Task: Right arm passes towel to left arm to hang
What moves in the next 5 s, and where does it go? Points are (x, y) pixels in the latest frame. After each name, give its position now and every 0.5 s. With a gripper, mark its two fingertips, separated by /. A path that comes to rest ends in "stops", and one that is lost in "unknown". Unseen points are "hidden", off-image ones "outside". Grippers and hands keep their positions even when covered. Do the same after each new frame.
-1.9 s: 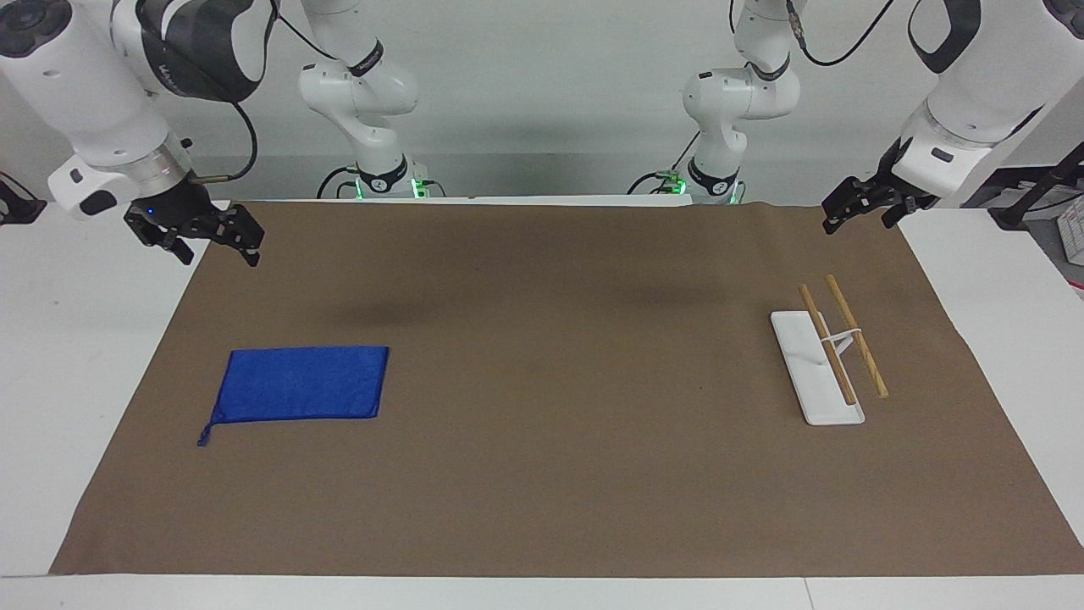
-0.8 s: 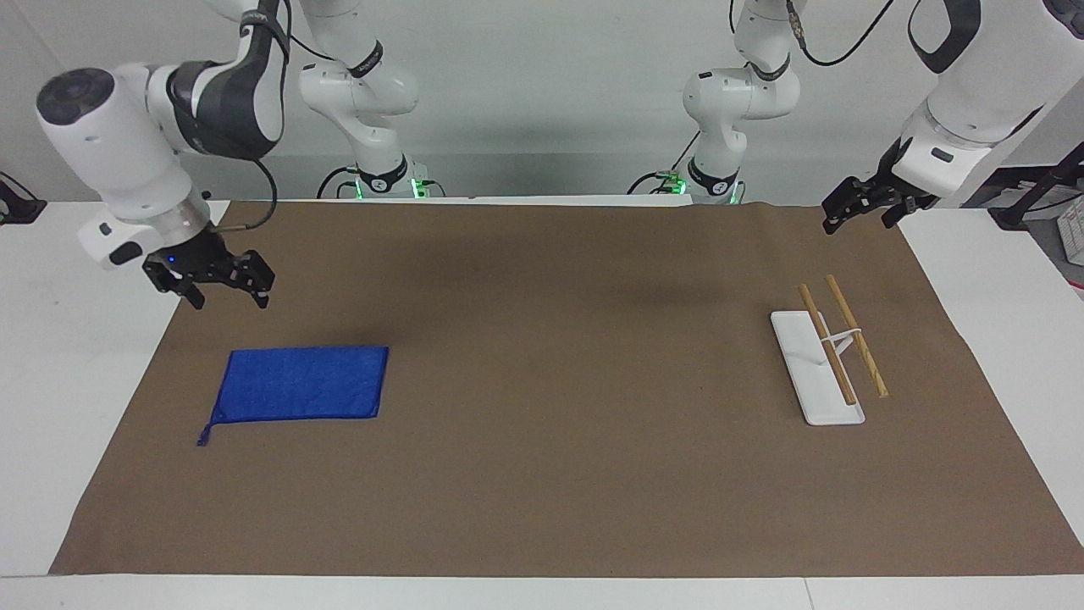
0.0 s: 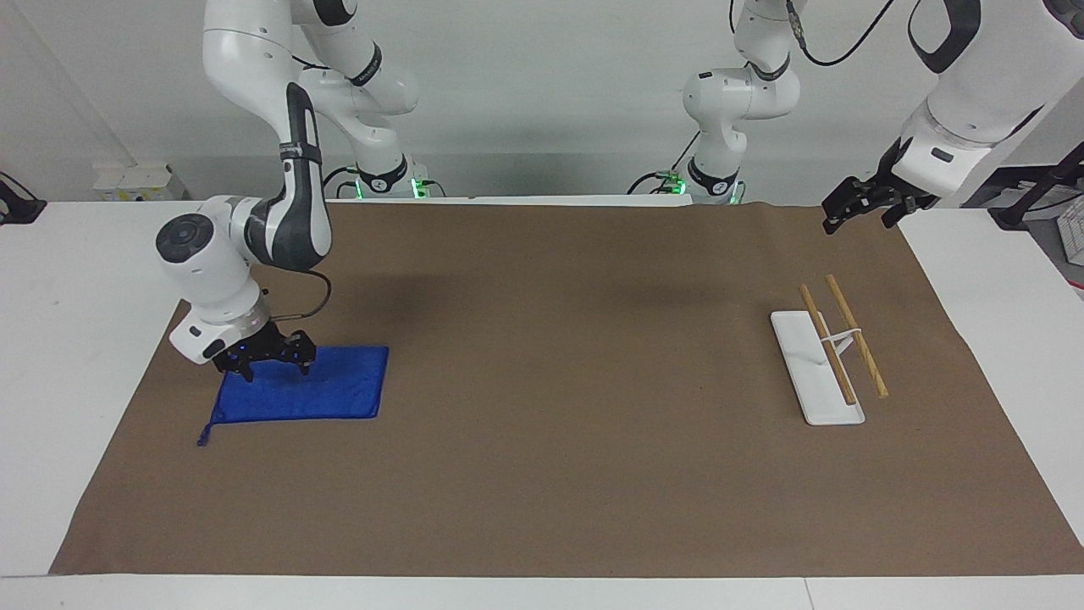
blue towel: (301, 383) (301, 383) (301, 383) (300, 383) (310, 383) (371, 368) (519, 332) (647, 315) (662, 309) (673, 296) (675, 292)
robot's left gripper: (831, 229)/(886, 222) (831, 229)/(886, 222) (831, 229)/(886, 222) (831, 229)/(886, 222) (831, 229)/(886, 222) (831, 229)/(886, 222) (799, 277)/(819, 250) (756, 317)/(734, 279) (734, 327)/(706, 289) (718, 332)/(692, 294) (701, 327)/(696, 320)
robot's right gripper: (254, 380)/(305, 374) (263, 386)/(309, 380) (267, 384)/(310, 379) (273, 386)/(308, 381) (298, 383)/(301, 383) (365, 350)/(368, 350) (509, 315)/(510, 316) (631, 300)/(632, 302) (653, 293)/(654, 294) (663, 283)/(664, 284) (667, 279)/(668, 280)

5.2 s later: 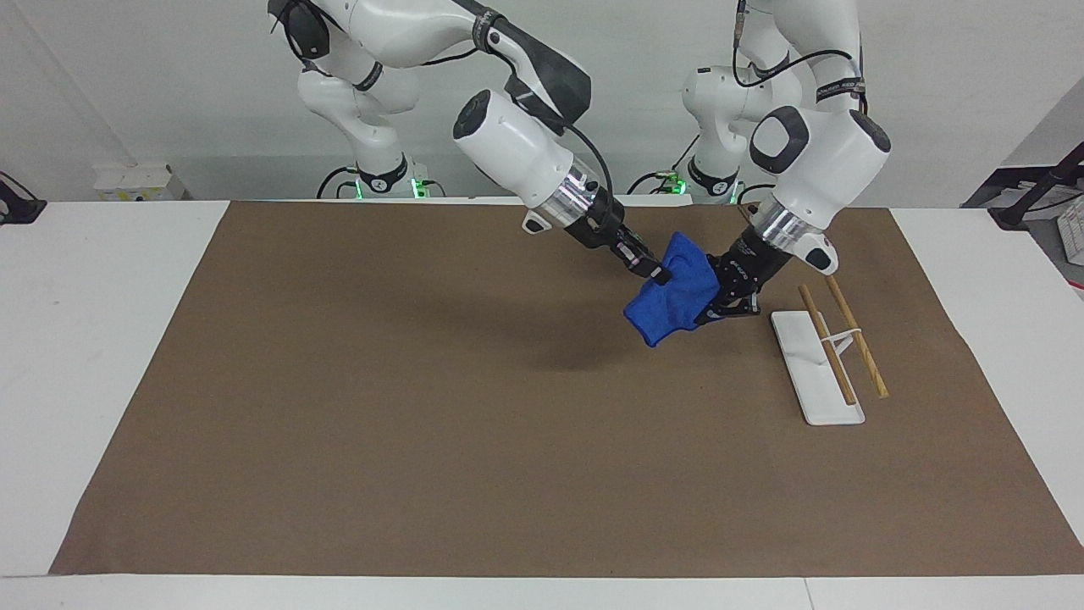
blue towel: (674, 291) (675, 295) (702, 339) (731, 343) (789, 349) (827, 354) (847, 357) (863, 359) (868, 356) (864, 347) (864, 344)
robot's left gripper: (700, 324)/(699, 323) (702, 326)/(702, 325) (706, 327)/(706, 326) (742, 334)/(741, 333) (828, 343)/(827, 342) (868, 345)/(868, 344) (894, 354)/(894, 353) (934, 354)/(934, 354) (947, 350)/(946, 350) (935, 322)/(935, 321) (930, 319)/(932, 317)
robot's right gripper: (667, 279)/(668, 280) (665, 278)/(669, 282) (631, 279)/(657, 294) (469, 321)/(515, 318) (291, 296)/(345, 291) (204, 257)/(264, 257) (186, 233)/(246, 234) stops

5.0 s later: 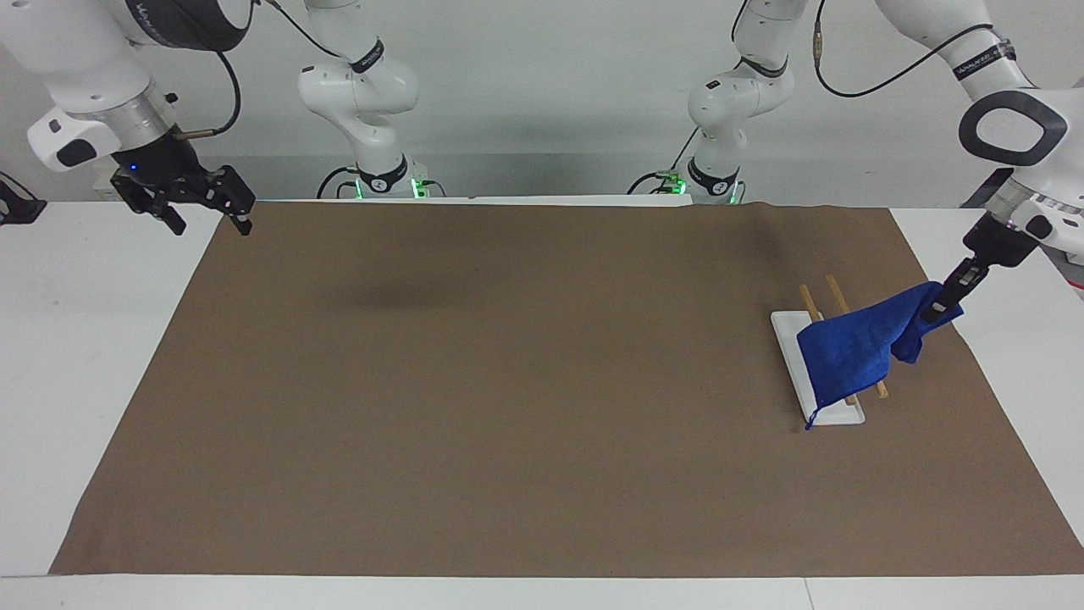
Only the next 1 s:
blue towel: (864, 344) (838, 359) (838, 359)
robot's left gripper: (930, 319)/(932, 316) (943, 310)/(964, 294) (887, 262)/(932, 251)

